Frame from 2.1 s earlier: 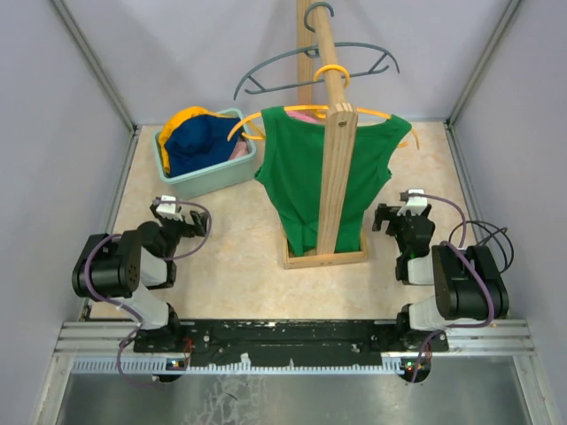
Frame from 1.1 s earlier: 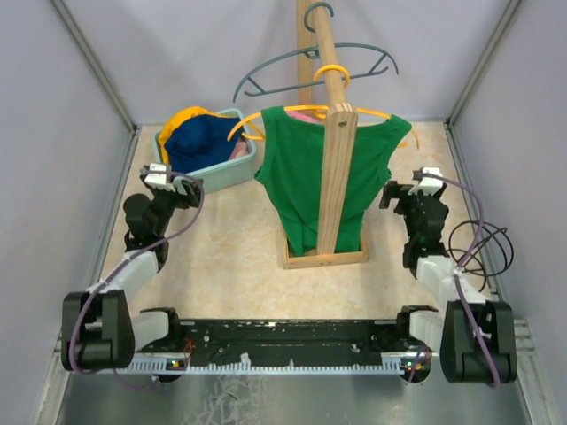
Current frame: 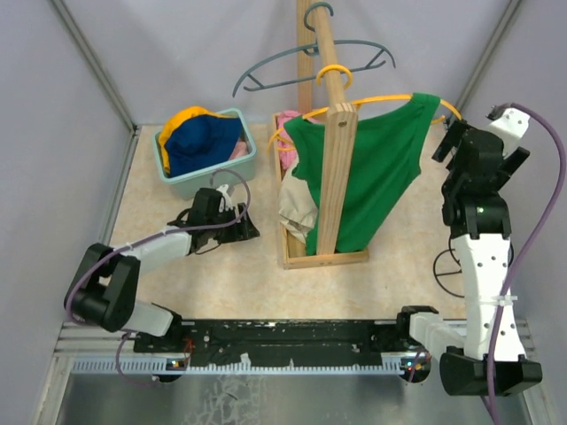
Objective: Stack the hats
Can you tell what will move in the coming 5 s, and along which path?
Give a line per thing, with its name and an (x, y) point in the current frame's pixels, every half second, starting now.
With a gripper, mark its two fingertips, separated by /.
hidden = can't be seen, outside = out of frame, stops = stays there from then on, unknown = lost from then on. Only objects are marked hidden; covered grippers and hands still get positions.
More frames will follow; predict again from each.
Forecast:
black wire hat stand: (473, 258) (473, 258) (473, 258) (476, 255) (479, 251) (480, 243) (478, 233) (478, 235) (481, 240) (490, 209) (510, 115)
robot's left gripper: (241, 236)/(259, 233) (249, 218)/(267, 215) (234, 216)/(252, 211) (232, 211)/(247, 206) (233, 208)/(248, 202) (235, 206)/(249, 200) (236, 204)/(250, 199) (236, 204)/(250, 199) (237, 203)/(251, 198) (237, 202)/(250, 197) (236, 192)/(250, 187)
robot's right gripper: (456, 144)/(495, 163) (448, 180)/(488, 196) (463, 207)/(499, 227) (467, 223)/(499, 242) (466, 226)/(491, 243) (452, 232)/(478, 249) (450, 219)/(460, 226) (449, 218)/(457, 223) (451, 222)/(456, 226) (473, 185)/(477, 187) (500, 89)/(503, 91)

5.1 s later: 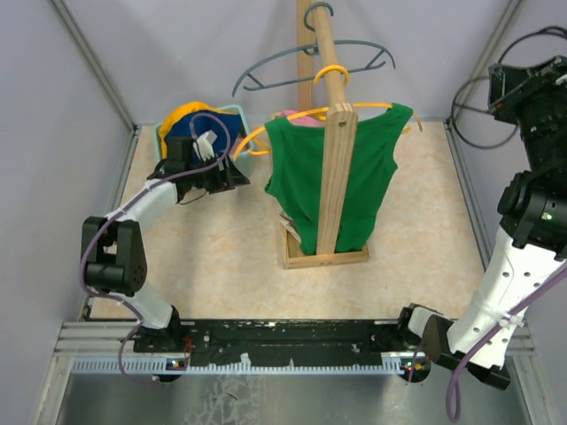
black wire hat stand: (516, 87) hidden hidden (227, 58) (211, 126) (198, 183) (189, 208) (182, 222) stops
robot's left gripper: (235, 186)/(249, 181) (227, 179)/(242, 175) (213, 159)/(231, 155) (137, 91)/(161, 82) (78, 56)/(102, 41) (70, 57)/(92, 43) (91, 73)/(108, 60) (103, 92)/(118, 79) (99, 92)/(116, 79) (101, 95)/(118, 82) (144, 94)/(162, 86)
robot's right gripper: (495, 63)/(498, 64) outside outside (247, 30)/(248, 29) (186, 137)/(188, 135) (171, 201)/(173, 199) (163, 221)/(165, 219) (156, 236)/(158, 235) (153, 242)/(161, 231) (163, 240)/(174, 223) (196, 233)/(211, 216)

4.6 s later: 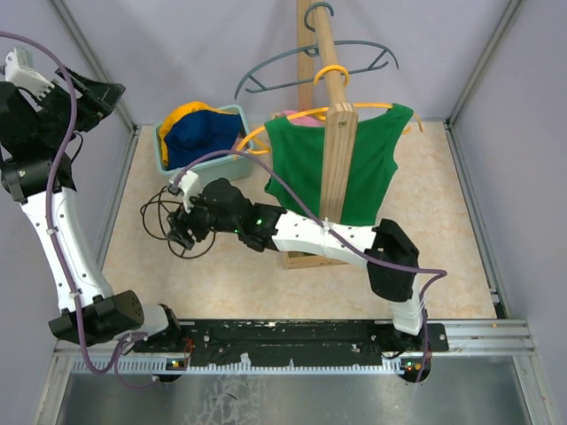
wooden clothes rack with green top: (325, 146) (325, 146) (328, 146) (331, 141) (332, 138) (349, 140) (384, 139) (404, 137) (405, 137) (406, 137) (428, 138)
robot's left gripper: (104, 99)/(120, 86) (158, 98)/(176, 90) (157, 95)/(175, 88) (158, 96)/(176, 89) (160, 98)/(178, 91) (162, 94)/(180, 87) (163, 88)/(180, 81) (184, 115)/(200, 108) (175, 117)/(193, 111) (178, 129)/(196, 123) (181, 132)/(199, 126)
robot's right gripper: (167, 237)/(179, 219) (213, 226)/(224, 216) (248, 215)/(248, 215) (258, 194)/(258, 194) (262, 185)/(262, 185) (287, 207)/(287, 207) (334, 210)/(334, 210) (321, 189)/(321, 189) (292, 173)/(292, 173) (297, 161)/(297, 161) (309, 154)/(309, 154)

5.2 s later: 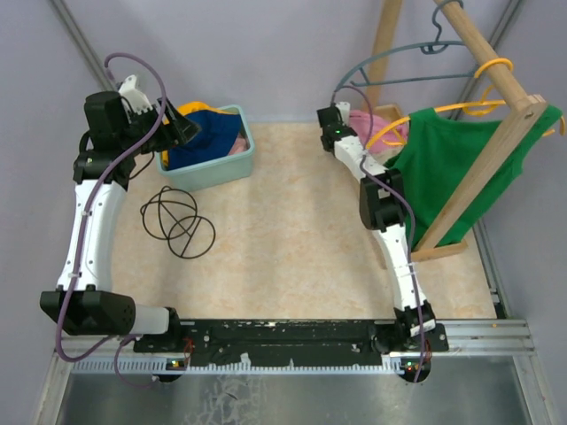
black wire hat stand: (178, 222) (178, 222) (178, 222) (178, 222) (178, 222) (178, 222) (178, 222) (178, 222) (179, 223) (184, 232) (190, 234)
wooden clothes rack with green top: (444, 139) (461, 138) (461, 138) (473, 138) (485, 138) stops
teal plastic bin: (206, 148) (206, 148) (206, 148) (206, 148) (206, 148) (206, 148) (206, 148) (206, 148) (204, 148) (217, 146) (246, 136)
blue bucket hat: (202, 139) (202, 139) (202, 139) (202, 139) (202, 139) (202, 139) (202, 139) (202, 139) (201, 139) (215, 134) (244, 124)
robot's left gripper: (182, 132)/(200, 127) (183, 132)/(201, 126) (186, 134)/(203, 128) (188, 137)/(205, 132) (188, 141)/(206, 137) (175, 154)/(194, 146) (144, 164)/(165, 151) (136, 170)/(156, 155) (140, 196)/(159, 181) (149, 226)/(162, 209) (172, 247)/(179, 233)
robot's right gripper: (338, 148)/(338, 148) (369, 155)/(369, 155) (358, 202)/(358, 202) (385, 230)/(385, 230) (407, 235)/(408, 235) (337, 187)/(350, 188) (255, 139)/(273, 142) (243, 146)/(260, 151) (241, 148)/(248, 151) (262, 143)/(264, 144) (292, 139)/(294, 141)

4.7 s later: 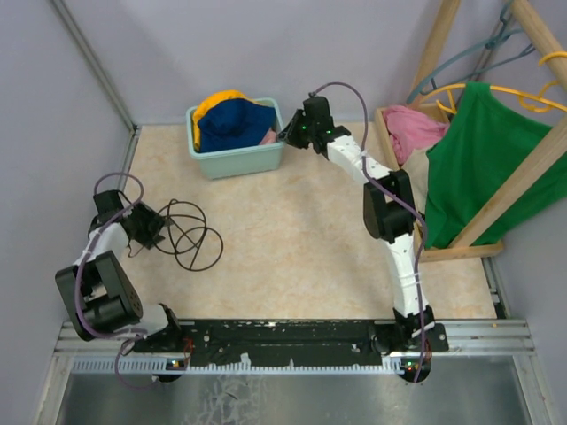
black wire hat stand: (188, 235) (192, 234) (207, 230) (234, 221) (243, 218) (243, 218) (243, 218) (242, 217) (247, 218) (256, 219) (260, 220)
teal plastic bin: (237, 138) (255, 135) (267, 133) stops
blue bucket hat: (235, 126) (253, 123) (265, 121) stops
robot's left gripper: (164, 236)/(172, 223) (178, 252)/(185, 239) (206, 234)/(214, 222) (250, 214)/(259, 204) (250, 214)/(260, 203) (245, 215)/(256, 204) (244, 216)/(255, 204) (235, 216)/(247, 204) (217, 212)/(228, 200) (208, 171)/(221, 161) (216, 107)/(234, 103)
robot's right gripper: (278, 139)/(280, 141) (303, 134)/(312, 138) (319, 110)/(341, 118) (335, 135)/(358, 141) (304, 216)/(324, 216) (277, 245)/(292, 243) (266, 234)/(266, 234) (264, 240)/(265, 240) (272, 234)/(272, 234) (280, 233)/(288, 233) (283, 217)/(304, 215)

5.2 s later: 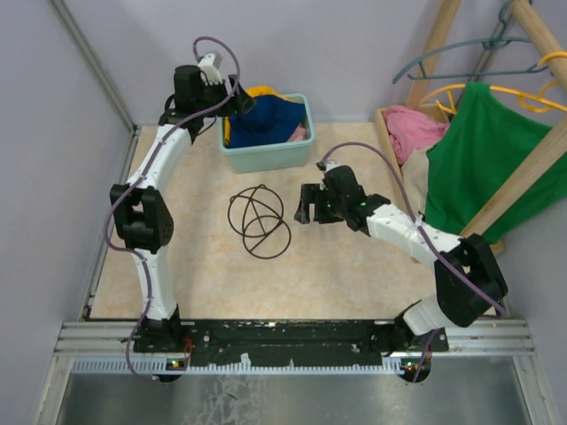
blue bucket hat: (265, 121) (265, 121) (265, 121) (262, 118) (241, 82) (248, 109) (248, 110) (247, 114) (247, 113) (245, 111) (245, 116)
robot's left gripper: (235, 103)/(253, 101) (235, 104)/(257, 103) (247, 109)/(260, 108) (252, 101)/(252, 101) (222, 56)/(222, 56) (231, 83)/(231, 83) (230, 82)/(230, 82) (231, 87)/(231, 87) (231, 86)/(231, 86) (232, 83)/(232, 83) (227, 84)/(227, 84)
robot's right gripper: (296, 216)/(318, 214) (318, 207)/(341, 208) (325, 206)/(347, 208) (328, 207)/(351, 209) (318, 155)/(337, 154) (280, 151)/(288, 144) (280, 136)/(288, 128) (295, 116)/(303, 107) (290, 115)/(296, 108) (266, 127)/(270, 121) (259, 130)/(259, 130)

